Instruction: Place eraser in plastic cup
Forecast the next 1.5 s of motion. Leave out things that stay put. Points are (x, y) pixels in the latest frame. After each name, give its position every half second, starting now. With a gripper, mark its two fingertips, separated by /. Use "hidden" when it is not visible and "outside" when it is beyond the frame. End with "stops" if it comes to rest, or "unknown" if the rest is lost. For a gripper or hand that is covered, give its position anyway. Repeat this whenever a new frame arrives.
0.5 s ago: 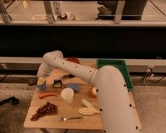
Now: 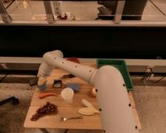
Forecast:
robot's right gripper: (39, 87)/(36, 72) (39, 87)/(36, 72) (38, 82)/(35, 67) (43, 79)/(42, 62)

